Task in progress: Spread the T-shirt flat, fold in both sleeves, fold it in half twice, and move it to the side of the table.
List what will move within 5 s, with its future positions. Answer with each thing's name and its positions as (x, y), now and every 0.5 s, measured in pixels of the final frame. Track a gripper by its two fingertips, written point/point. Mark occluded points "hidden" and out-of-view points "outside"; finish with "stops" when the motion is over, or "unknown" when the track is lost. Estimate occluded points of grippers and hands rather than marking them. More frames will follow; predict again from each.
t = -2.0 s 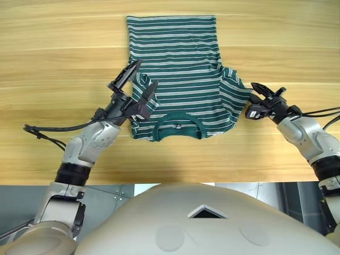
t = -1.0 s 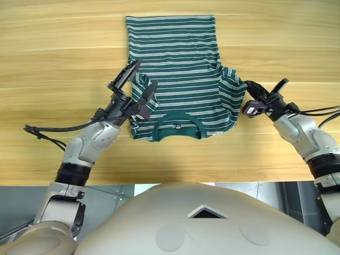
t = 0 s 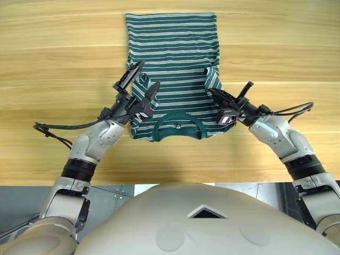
left gripper: (144, 61)/(160, 81) (141, 61)/(157, 81) (142, 81)/(152, 99) (142, 101)/(146, 117) (142, 118)/(141, 130) (139, 123)/(138, 125) (138, 118)/(137, 120) (138, 119)/(137, 121) (144, 131)/(143, 133) (134, 101)/(135, 104) (126, 75)/(128, 77)
right gripper: (210, 89)/(210, 91) (208, 86)/(204, 99) (224, 84)/(219, 97) (240, 83)/(233, 96) (252, 85)/(244, 98) (247, 99)/(242, 111) (228, 110)/(225, 123) (228, 111)/(227, 119) (227, 121)/(227, 125) (239, 94)/(238, 97) (232, 63)/(231, 66)

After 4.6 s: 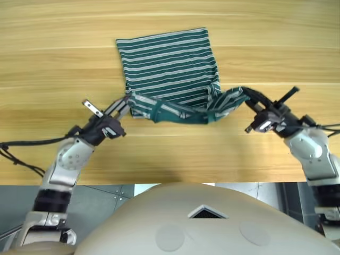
green striped T-shirt: (173, 80) (171, 71) (168, 62) (168, 58) (170, 65) (173, 74) (176, 83) (191, 92) (182, 88) (168, 84) (170, 87)
left gripper: (131, 94)/(133, 97) (125, 70)/(127, 72) (119, 45)/(121, 47) (105, 25)/(120, 33) (90, 28)/(110, 34) (75, 37)/(100, 40) (61, 46)/(89, 46) (162, 47)/(169, 69) (179, 46)/(182, 73) (145, 38)/(163, 60) (120, 54)/(147, 73)
right gripper: (241, 87)/(241, 91) (230, 56)/(228, 60) (218, 26)/(216, 29) (213, 6)/(201, 22) (198, 30)/(190, 49) (181, 63)/(181, 82) (164, 96)/(173, 115) (239, 27)/(206, 50) (252, 10)/(212, 37) (229, 25)/(202, 51) (230, 43)/(212, 61)

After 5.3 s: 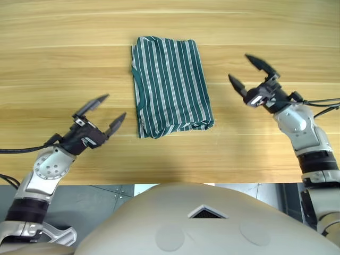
green striped T-shirt: (170, 88) (170, 88) (170, 88) (171, 88) (171, 88) (170, 87) (170, 86) (170, 85) (175, 90) (178, 93) (177, 81)
left gripper: (109, 94)/(126, 112) (132, 114)/(136, 132) (135, 121)/(136, 137) (150, 120)/(149, 136) (148, 121)/(147, 132) (146, 121)/(144, 125) (146, 119)/(144, 123) (146, 118)/(144, 122) (146, 124)/(145, 128) (145, 120)/(146, 124) (141, 81)/(143, 85)
right gripper: (245, 54)/(228, 74) (233, 95)/(226, 111) (231, 101)/(226, 117) (231, 99)/(225, 115) (223, 106)/(219, 122) (213, 115)/(212, 130) (206, 113)/(205, 126) (205, 112)/(204, 117) (214, 116)/(214, 119) (222, 111)/(222, 115) (215, 73)/(215, 77)

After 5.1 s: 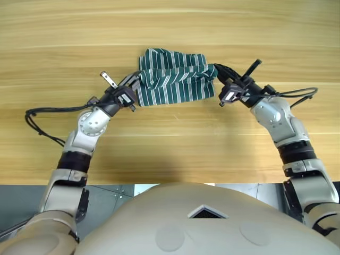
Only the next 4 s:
green striped T-shirt: (176, 78) (176, 71) (176, 71) (194, 65) (213, 59) (233, 55) (263, 64) (294, 74) (318, 81)
left gripper: (140, 72)/(142, 75) (138, 52)/(144, 61) (119, 37)/(134, 47) (97, 47)/(113, 53) (76, 57)/(93, 58) (60, 64)/(78, 61) (71, 60)/(89, 57) (81, 56)/(99, 54) (89, 52)/(108, 50)
right gripper: (213, 64)/(212, 68) (218, 34)/(211, 46) (196, 22)/(188, 44) (217, 26)/(210, 41) (239, 30)/(232, 38) (252, 32)/(244, 36) (233, 29)/(221, 35) (213, 26)/(197, 35) (198, 24)/(178, 34)

